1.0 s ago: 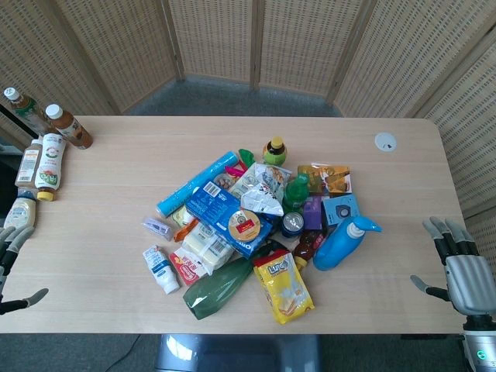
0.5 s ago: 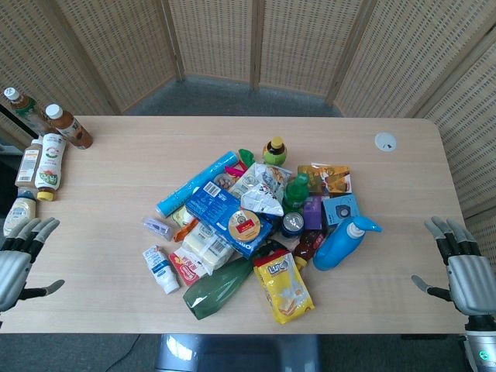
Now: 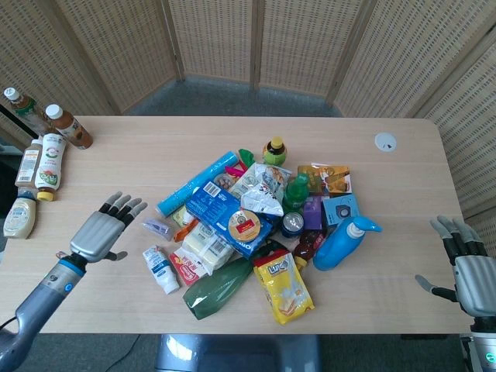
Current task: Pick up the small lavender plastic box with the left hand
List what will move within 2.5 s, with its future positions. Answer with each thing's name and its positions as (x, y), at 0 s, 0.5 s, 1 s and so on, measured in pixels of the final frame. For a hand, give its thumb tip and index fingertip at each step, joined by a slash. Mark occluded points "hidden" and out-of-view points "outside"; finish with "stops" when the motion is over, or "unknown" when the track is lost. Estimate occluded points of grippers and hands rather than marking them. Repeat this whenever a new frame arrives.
small lavender plastic box: (158, 228) (158, 228) (158, 229) (157, 230) (150, 229) (133, 199)
left robot hand: (126, 253)/(146, 205) (142, 246)/(164, 201) (145, 247)/(163, 207) (149, 246)/(160, 219) (144, 238)/(153, 217) (126, 211)/(133, 189)
right robot hand: (417, 277)/(432, 222) (421, 276)/(437, 220) (423, 274)/(440, 219) stops

